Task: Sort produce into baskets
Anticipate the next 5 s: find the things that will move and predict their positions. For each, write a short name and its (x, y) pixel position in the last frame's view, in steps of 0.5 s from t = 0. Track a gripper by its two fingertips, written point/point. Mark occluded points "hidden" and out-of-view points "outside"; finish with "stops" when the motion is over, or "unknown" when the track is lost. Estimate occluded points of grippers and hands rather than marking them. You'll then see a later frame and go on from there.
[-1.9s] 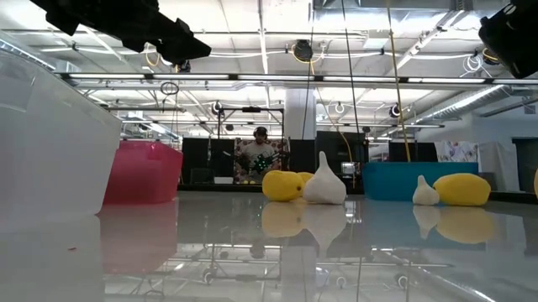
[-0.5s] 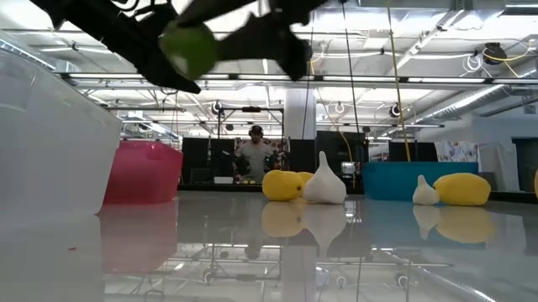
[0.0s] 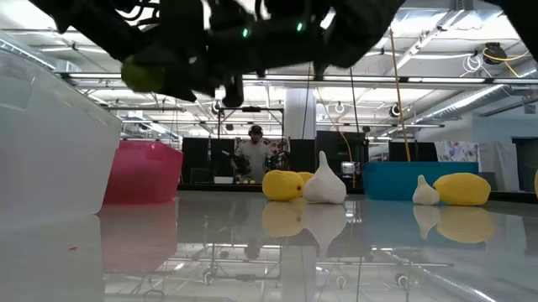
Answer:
green lime: (144, 74) (141, 128) hidden hidden hidden hidden hidden hidden hidden hidden hidden
robot's left gripper: (188, 92)/(196, 100) (187, 94)/(195, 102) (184, 89)/(192, 96) (174, 44)/(175, 36) (176, 34)/(165, 18) (178, 39)/(167, 23) (181, 44)/(171, 29) (189, 54)/(181, 40) (197, 62)/(189, 50) stops
robot's right gripper: (139, 62)/(155, 77) (136, 88)/(156, 105) (157, 82)/(178, 103) (280, 76)/(299, 90) (314, 119)/(334, 125) (342, 128)/(361, 136) (413, 166)/(426, 164) (460, 167)/(456, 165) (446, 170)/(439, 165) (476, 200)/(460, 192) (488, 211)/(474, 204)

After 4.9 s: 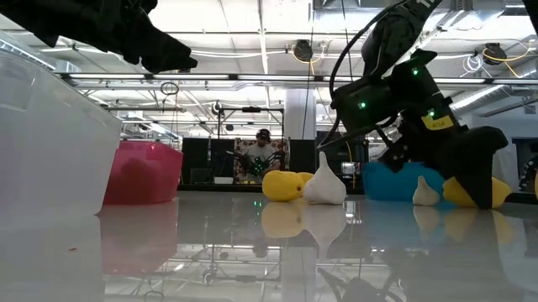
yellow lemon: (476, 191) (438, 169) (393, 125) (389, 141) hidden hidden hidden hidden hidden hidden hidden
yellow lemon: (282, 185) (282, 185) (282, 185) (282, 185) (282, 185) (282, 185) (283, 185) (284, 185) (306, 161) (342, 120) (383, 87)
small white garlic bulb: (425, 193) (414, 192) stops
robot's right gripper: (491, 213)/(474, 204) (443, 184)/(435, 179) (393, 139)/(393, 130) (388, 153)/(393, 143) (392, 159)/(400, 143) (322, 150)/(341, 146) (254, 146)/(274, 151) (262, 192)/(284, 186) (269, 202)/(283, 199) (278, 143)/(288, 143) (377, 103)/(386, 96)

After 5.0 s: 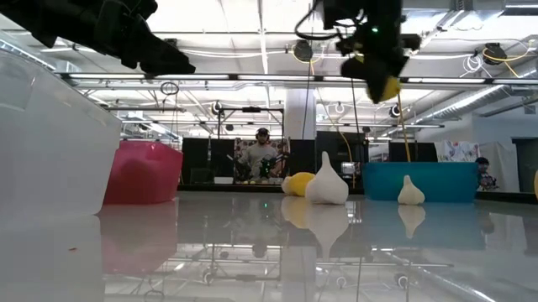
yellow lemon: (383, 87) (430, 129) hidden hidden hidden hidden hidden hidden hidden hidden hidden
yellow lemon: hidden hidden hidden hidden hidden hidden hidden (186, 177) (256, 130) (323, 112) (356, 135)
robot's left gripper: (195, 70)/(187, 60) (195, 70)/(187, 61) (195, 69)/(188, 60) (181, 83)/(186, 81) (149, 135)/(166, 133) (136, 173)/(155, 176) (135, 182)/(154, 187) (143, 184)/(153, 186) (262, 125)/(269, 117) (358, 114)/(366, 108) (394, 142)/(403, 137)
robot's right gripper: (377, 103)/(386, 96) (420, 144)/(433, 135) (423, 160)/(441, 147) (342, 110)/(362, 113) (272, 47)/(286, 68) (273, 32)/(286, 57) (273, 30)/(287, 56) (276, 25)/(287, 54) (338, 44)/(350, 60) (350, 48)/(364, 57) (382, 70)/(400, 75)

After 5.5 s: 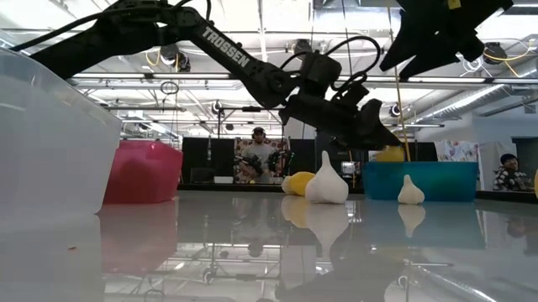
yellow lemon: (305, 185) (305, 185) (305, 185) (305, 185) (305, 185) (305, 185) (305, 185) (308, 178) (313, 168) (343, 143) (381, 125)
robot's left gripper: (389, 146)/(401, 141) (368, 137)/(377, 134) (322, 154)/(321, 158) (311, 168)/(309, 172) (307, 181)/(305, 187) (307, 182)/(305, 187) (305, 182)/(303, 186) (304, 182)/(304, 186) (305, 169)/(304, 173) (346, 141)/(344, 142) (381, 120)/(384, 122)
robot's right gripper: (381, 70)/(399, 78) (379, 68)/(397, 76) (380, 62)/(397, 73) (382, 65)/(398, 75) (378, 60)/(394, 72) (377, 59)/(393, 71) (376, 59)/(392, 70) (377, 59)/(392, 70) (375, 56)/(392, 65) stops

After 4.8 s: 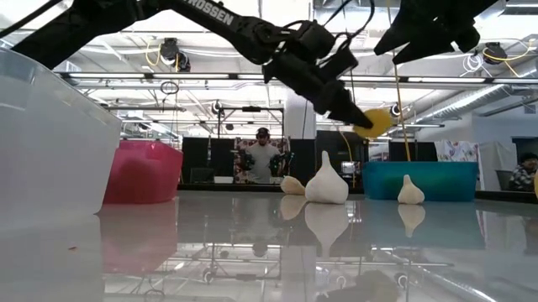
yellow lemon: (373, 122) (392, 128) (386, 162) stops
robot's left gripper: (371, 122)/(371, 124) (390, 126)/(396, 129) (384, 132)/(394, 139) (329, 108)/(330, 109) (255, 93)/(246, 81) (252, 43)/(240, 33) (252, 42)/(241, 32) (253, 42)/(241, 34) (254, 39)/(243, 31) stops
robot's right gripper: (375, 54)/(392, 63) (374, 53)/(392, 63) (374, 54)/(392, 63) (374, 53)/(392, 64) (372, 57)/(388, 78) outside/(421, 37) (458, 30)/(528, 56) (471, 45)/outside (524, 54)/outside (522, 17)/outside (502, 79)/outside

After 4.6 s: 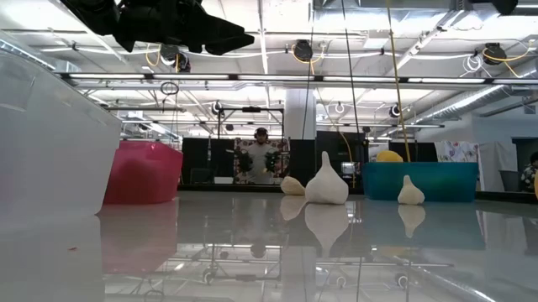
orange-yellow lemon: (536, 184) (536, 184) (536, 184) (536, 184) hidden hidden (425, 124) (404, 115) hidden hidden hidden
robot's left gripper: (254, 39)/(243, 31) (254, 39)/(243, 30) (254, 39)/(243, 30) (254, 39)/(243, 31) (253, 42)/(242, 32) (254, 49)/(243, 40) (250, 64)/(237, 54) (246, 73)/(233, 64) (249, 69)/(237, 57) (234, 94)/(233, 86) (264, 97)/(259, 81)
robot's right gripper: (514, 14)/outside (503, 96)/outside (514, 106)/outside outside outside (530, 189)/outside (407, 123)/(434, 119) (401, 139)/(416, 131) (420, 160)/(435, 148) (418, 160)/(434, 146) (397, 121)/(420, 115)

